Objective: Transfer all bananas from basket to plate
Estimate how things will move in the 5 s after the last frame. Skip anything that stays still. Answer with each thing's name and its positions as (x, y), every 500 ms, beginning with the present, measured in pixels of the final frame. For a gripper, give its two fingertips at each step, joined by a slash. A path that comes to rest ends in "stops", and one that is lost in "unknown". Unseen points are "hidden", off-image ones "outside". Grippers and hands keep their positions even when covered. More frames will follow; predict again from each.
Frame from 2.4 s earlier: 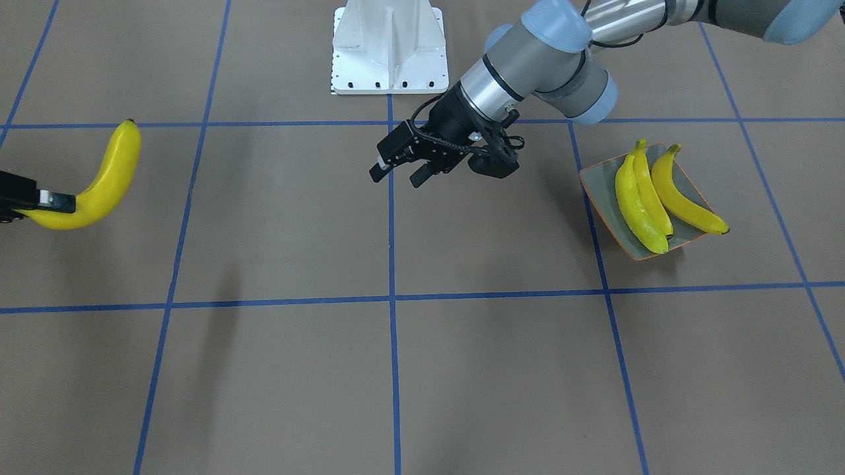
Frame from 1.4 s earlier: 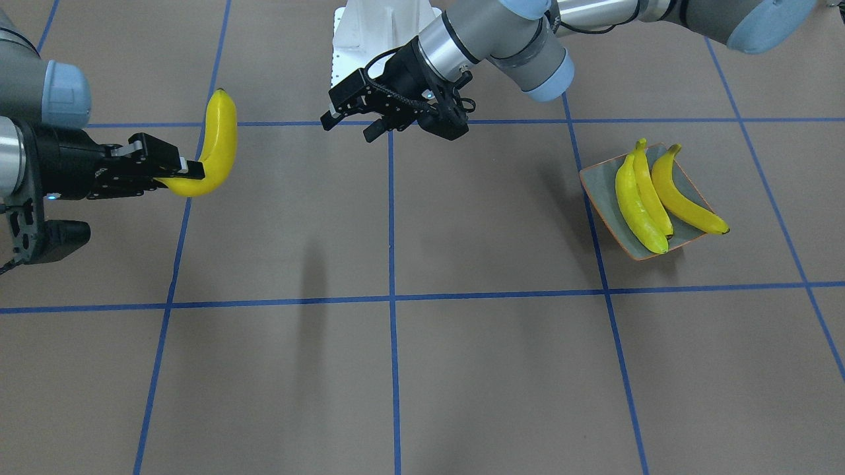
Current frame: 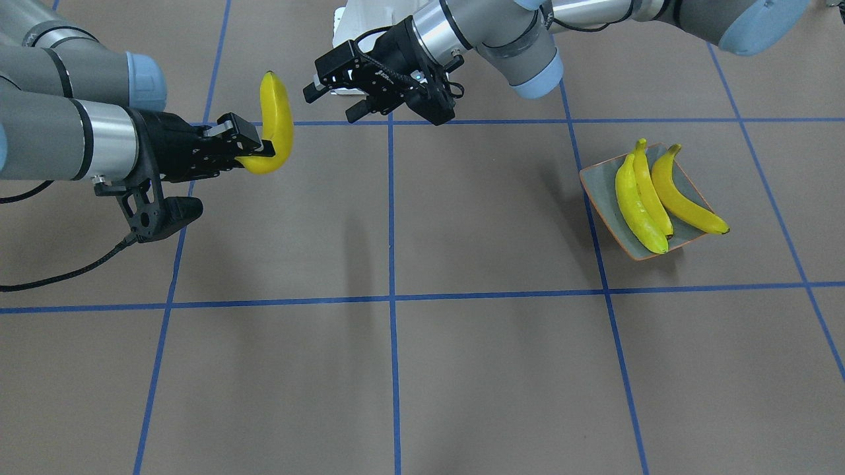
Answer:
yellow banana: (277, 129) (282, 127) (284, 125) (284, 125) (283, 125) (281, 125) (280, 124) (282, 128) (303, 137) (377, 160) (451, 184)
robot's left gripper: (346, 118)/(307, 99) (333, 112)/(293, 90) (316, 109)/(276, 87) (299, 121)/(257, 101) (294, 131)/(251, 112) (285, 132)/(252, 117) (276, 132)/(258, 124) (277, 133)/(259, 126) (290, 143)/(272, 136) (342, 169)/(326, 164) (439, 188)/(423, 182)
robot's right gripper: (272, 150)/(257, 160) (280, 144)/(265, 156) (281, 143)/(266, 155) (281, 143)/(266, 155) (280, 143)/(265, 155) (280, 144)/(264, 155) (278, 144)/(262, 157) (277, 137)/(238, 167) (229, 168)/(184, 197) (140, 250)/(80, 261) (78, 267)/(12, 271)

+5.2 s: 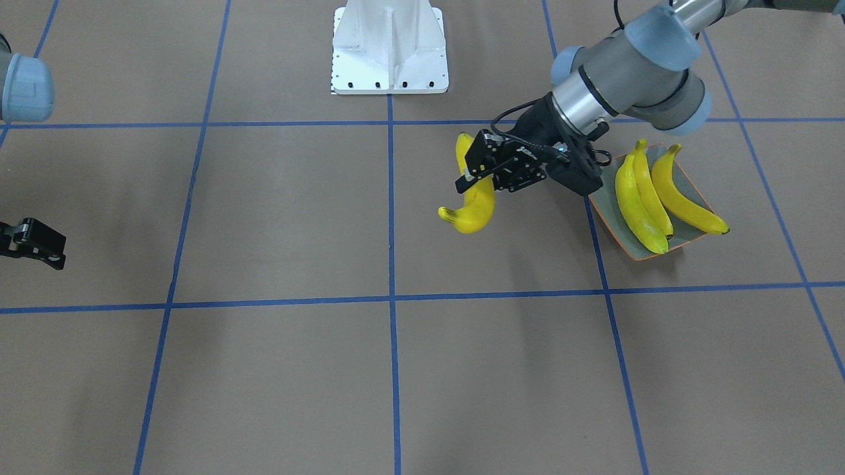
yellow banana: (475, 191) (555, 189) (601, 188) (641, 188) (669, 190) (661, 200) (654, 204) (648, 205) (644, 202) stops
robot's left gripper: (472, 196)/(456, 189) (563, 198)/(545, 188) (622, 179)/(601, 169) (674, 180)/(653, 171) (698, 194)/(677, 185) (691, 202)/(671, 194) (676, 204)/(657, 196) (675, 207)/(655, 198) (687, 209)/(644, 190) (679, 206)/(635, 185) (693, 213)/(643, 190)
robot's right gripper: (61, 265)/outside (25, 264)/outside (20, 264)/outside (21, 263)/outside (21, 264)/outside (21, 265)/outside (22, 265)/outside (21, 265)/outside (22, 265)/outside (23, 264)/outside (7, 265)/outside

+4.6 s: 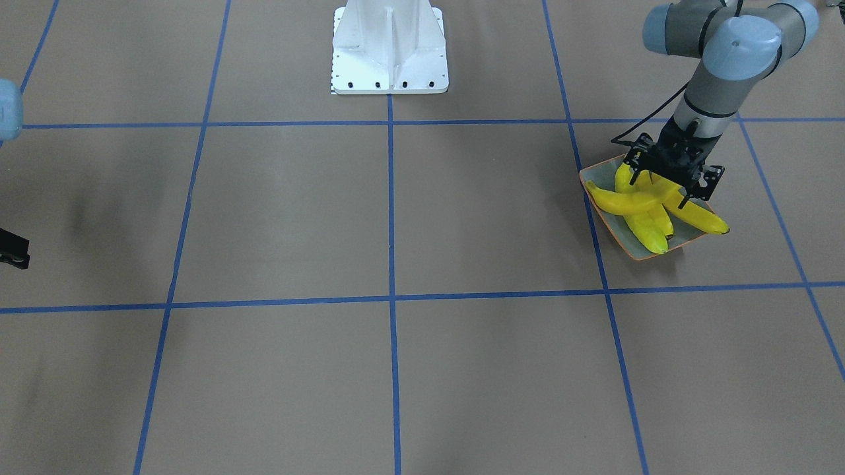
robot's left gripper: (678, 206)/(634, 184) (702, 215)/(651, 192) (789, 214)/(727, 192) outside/(814, 191) outside/(842, 181) outside outside outside stops
robot's right gripper: (23, 264)/outside outside outside outside outside outside outside outside outside outside outside

